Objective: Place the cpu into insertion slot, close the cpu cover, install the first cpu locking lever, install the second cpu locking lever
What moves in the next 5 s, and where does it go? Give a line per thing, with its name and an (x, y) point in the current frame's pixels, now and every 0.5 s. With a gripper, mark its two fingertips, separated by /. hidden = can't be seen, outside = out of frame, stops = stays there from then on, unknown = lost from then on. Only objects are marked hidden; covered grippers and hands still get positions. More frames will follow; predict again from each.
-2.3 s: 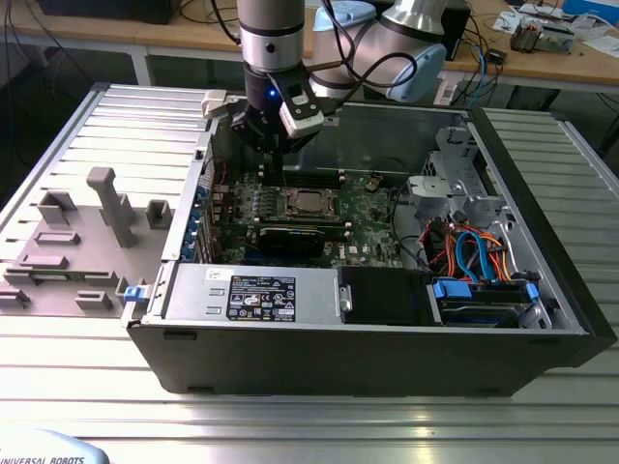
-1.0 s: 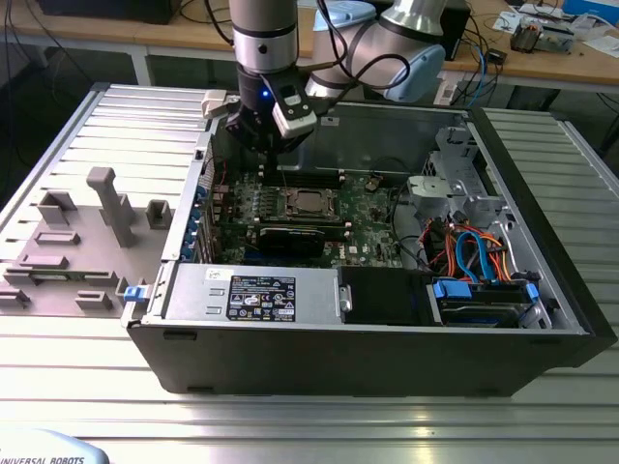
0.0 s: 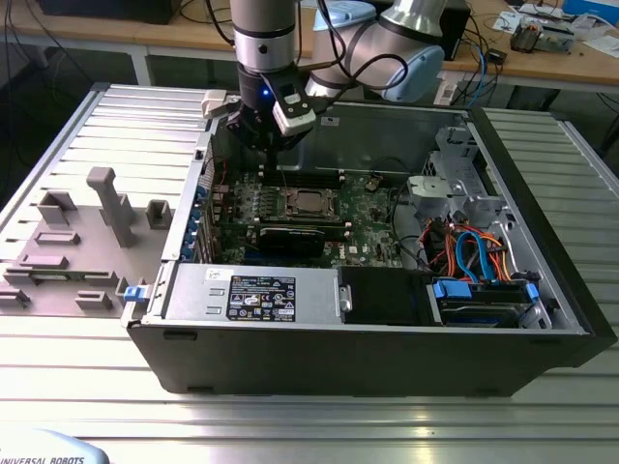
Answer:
metal cpu locking lever: (283, 178) (283, 178) (283, 178) (283, 178) (283, 178) (283, 178) (283, 178) (286, 177) (287, 177) (296, 179) (306, 181)
gripper: (272, 168)/(272, 168) (272, 167)/(272, 167) (272, 167)/(272, 167) (272, 167)/(272, 167) (272, 166)/(272, 166) (272, 165)/(272, 165) (275, 164)/(274, 164) (279, 165)/(279, 165) (282, 165)/(282, 165) (287, 165)/(287, 165) (291, 165)/(291, 165)

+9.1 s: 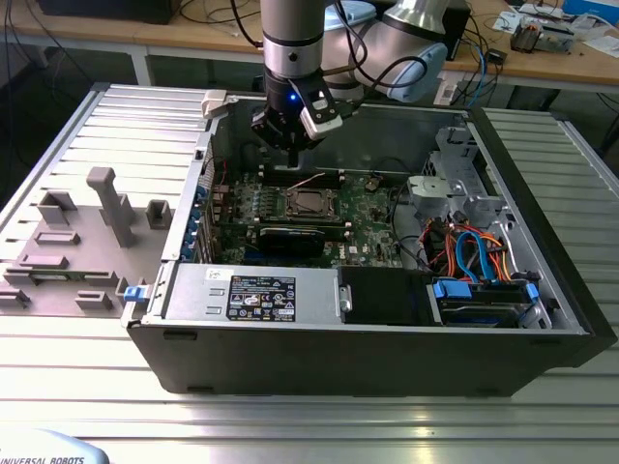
gripper: (293, 165)/(293, 165) (300, 167)/(300, 167) (302, 171)/(301, 171) (305, 173)/(304, 173) (308, 175)/(308, 175) (311, 178)/(311, 178) (314, 179)/(314, 179) (316, 181)/(315, 181) (318, 182)/(317, 182) stops

